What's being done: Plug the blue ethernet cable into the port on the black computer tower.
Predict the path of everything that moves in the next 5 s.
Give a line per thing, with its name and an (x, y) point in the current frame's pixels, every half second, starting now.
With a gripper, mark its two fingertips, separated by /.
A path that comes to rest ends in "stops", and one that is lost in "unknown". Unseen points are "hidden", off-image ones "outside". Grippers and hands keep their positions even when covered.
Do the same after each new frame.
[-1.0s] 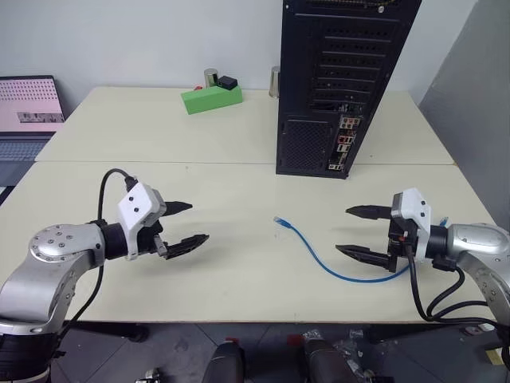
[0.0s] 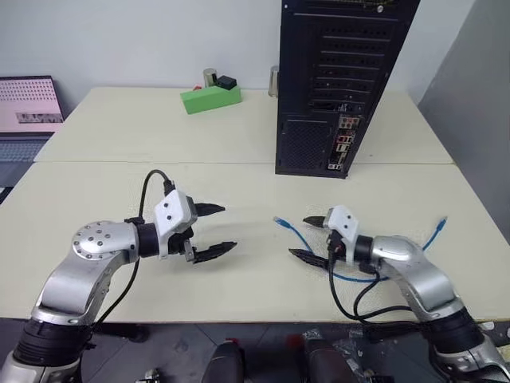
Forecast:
left gripper: (226, 209)/(237, 243) (227, 211)/(236, 246) (231, 213)/(237, 250) (257, 211)/(257, 247) (267, 220)/(265, 241) (270, 229)/(269, 237) (272, 243)/(269, 251) (272, 229)/(267, 239) (270, 220)/(264, 231) (270, 217)/(266, 232) (270, 215)/(269, 232)
right gripper: (303, 219)/(288, 250) (296, 217)/(286, 235) (292, 219)/(288, 225) (280, 223)/(277, 229) (277, 227)/(273, 232) (275, 229)/(272, 235) (308, 223)/(301, 255) (288, 221)/(276, 246) (276, 221)/(263, 240) (274, 222)/(266, 234) (273, 223)/(268, 229)

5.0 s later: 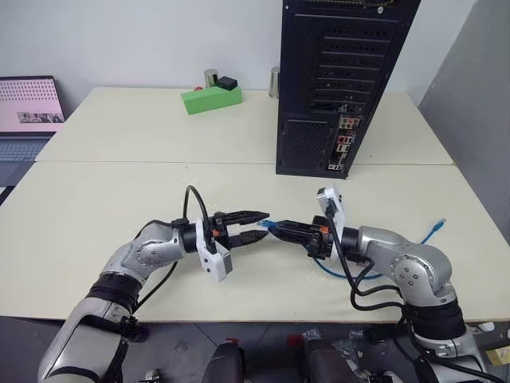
blue ethernet cable: (355, 255) (361, 243) (368, 229) (372, 221) (372, 220) (372, 220) (372, 220) (373, 220) (374, 220) (372, 219) (371, 217)
left gripper: (270, 215)/(269, 232) (266, 197)/(275, 220) (266, 179)/(286, 203) (268, 168)/(292, 190) (274, 162)/(298, 185) (276, 161)/(300, 185) stops
right gripper: (273, 223)/(268, 229) (295, 195)/(290, 200) (318, 160)/(315, 167) (337, 145)/(333, 151) (340, 141)/(336, 148) (340, 140)/(337, 147) (340, 140)/(336, 146) (340, 138)/(337, 145) (340, 137)/(337, 143) (338, 135)/(334, 141) (335, 133)/(332, 140)

